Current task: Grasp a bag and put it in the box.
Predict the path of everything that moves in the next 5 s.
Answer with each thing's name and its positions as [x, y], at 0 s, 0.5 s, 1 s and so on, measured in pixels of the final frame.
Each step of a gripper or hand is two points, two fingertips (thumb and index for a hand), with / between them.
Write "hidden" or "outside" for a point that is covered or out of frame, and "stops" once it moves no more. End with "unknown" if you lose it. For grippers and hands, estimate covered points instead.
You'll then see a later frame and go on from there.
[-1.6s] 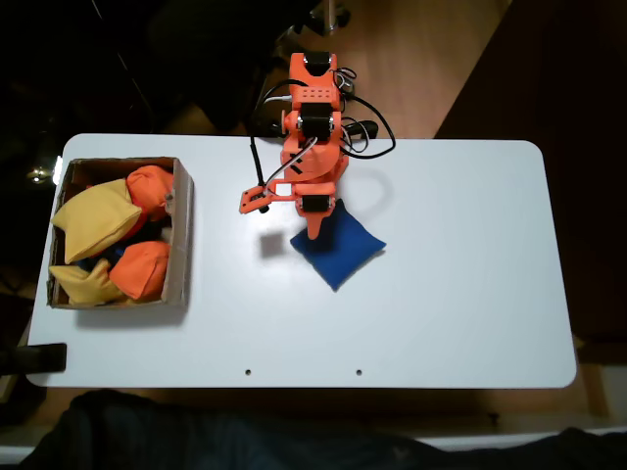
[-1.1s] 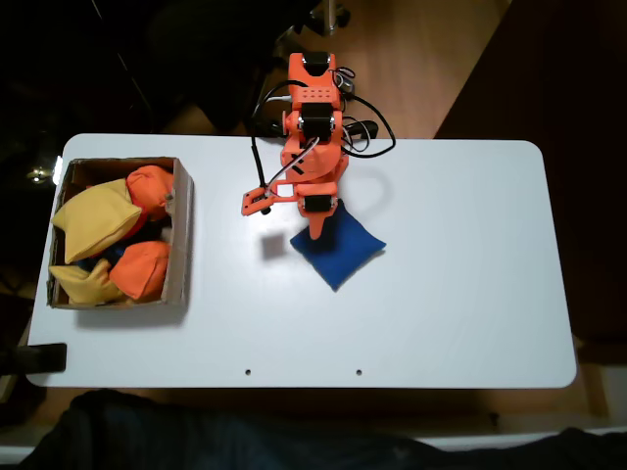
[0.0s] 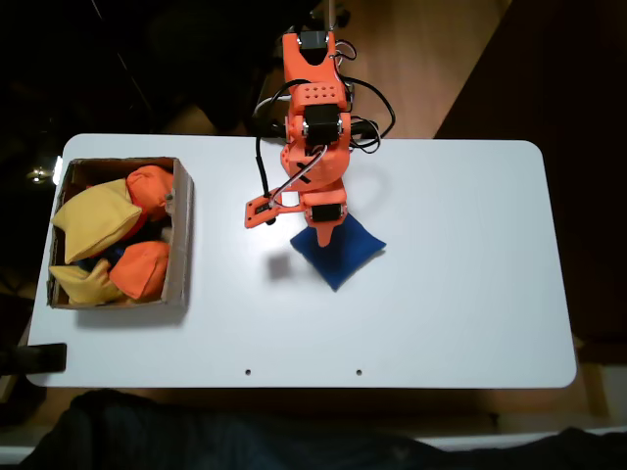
gripper: [322, 243]/[322, 243] [325, 248]/[325, 248] [324, 248]/[324, 248] [321, 245]/[321, 245] [319, 246]/[321, 250] [319, 250]/[321, 254] [314, 251]/[329, 269] [311, 245]/[335, 271] [303, 241]/[330, 269] [297, 242]/[322, 272] [296, 242]/[323, 272]

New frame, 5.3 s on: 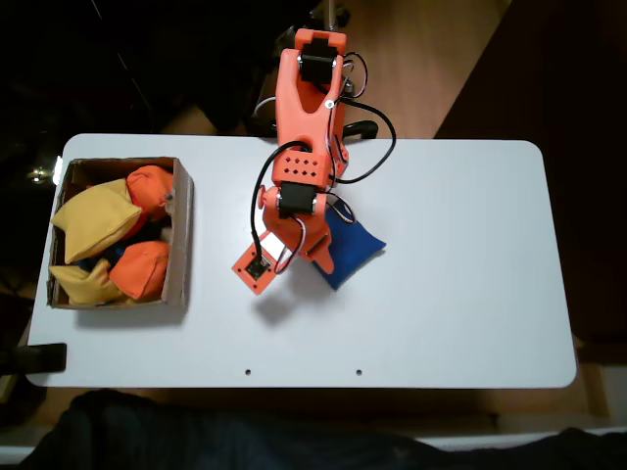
gripper: [298, 240]/[326, 271] [306, 232]/[340, 262] [308, 219]/[347, 248] [309, 214]/[350, 240] [308, 217]/[353, 244] [308, 219]/[353, 244] [308, 221]/[353, 247] [308, 229]/[351, 256] [310, 228]/[354, 253] [311, 230]/[347, 247] [311, 231]/[331, 240]

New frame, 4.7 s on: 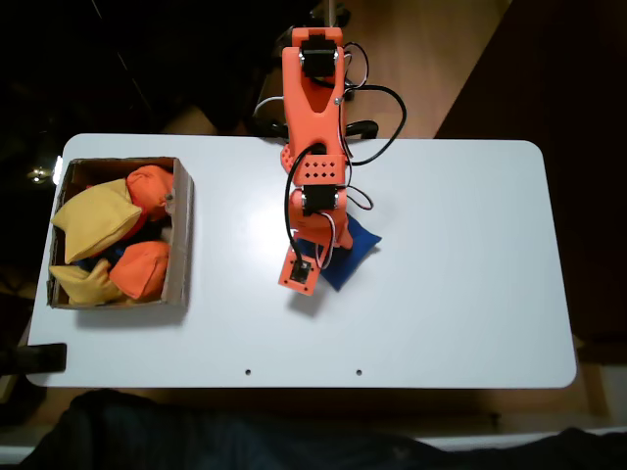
blue bean bag: [337, 245] [328, 245] [319, 246] [311, 250] [301, 254] [292, 259] [269, 256] [220, 229] [149, 198] [111, 188] [82, 183]
gripper: [311, 231]/[340, 244] [311, 232]/[324, 238] [309, 235]/[314, 238] [306, 238]/[308, 240] [299, 245]/[301, 247] [292, 249]/[293, 251] [273, 248]/[274, 249] [229, 220]/[229, 220] [167, 186]/[166, 187] [97, 167]/[95, 167] [64, 163]/[63, 163]

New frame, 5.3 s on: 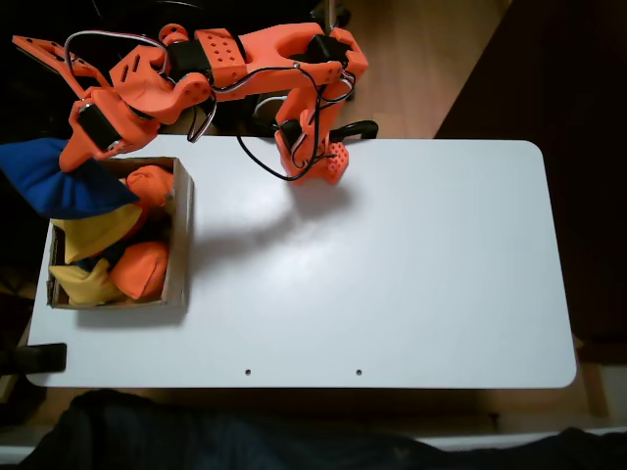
blue bean bag: [65, 180] [63, 181] [76, 187] [85, 191] [90, 197] stops
gripper: [61, 167]/[59, 168] [58, 169]/[56, 170] [71, 178]/[69, 179] [85, 182]/[83, 183] [99, 185]/[83, 193] [117, 190]/[103, 198] [136, 195]/[122, 201] [150, 182]/[136, 182] [176, 180]/[165, 178] [196, 181]/[188, 175] [199, 184]/[190, 179]

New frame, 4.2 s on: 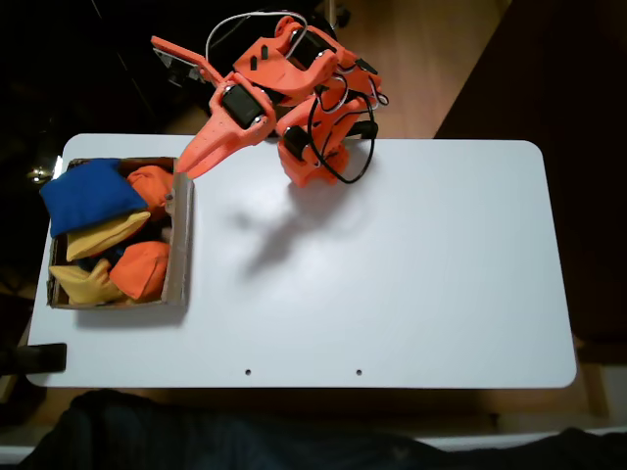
human hand: outside outside outside [155, 28]/[166, 52] [166, 68]/[182, 96] [163, 76]/[179, 102] [163, 77]/[178, 106] stops
gripper: [186, 179]/[176, 175] [198, 181]/[189, 176] [199, 185]/[190, 180] [199, 189]/[189, 186] [207, 196]/[198, 193] [206, 196]/[197, 192] [205, 194]/[196, 190] stops

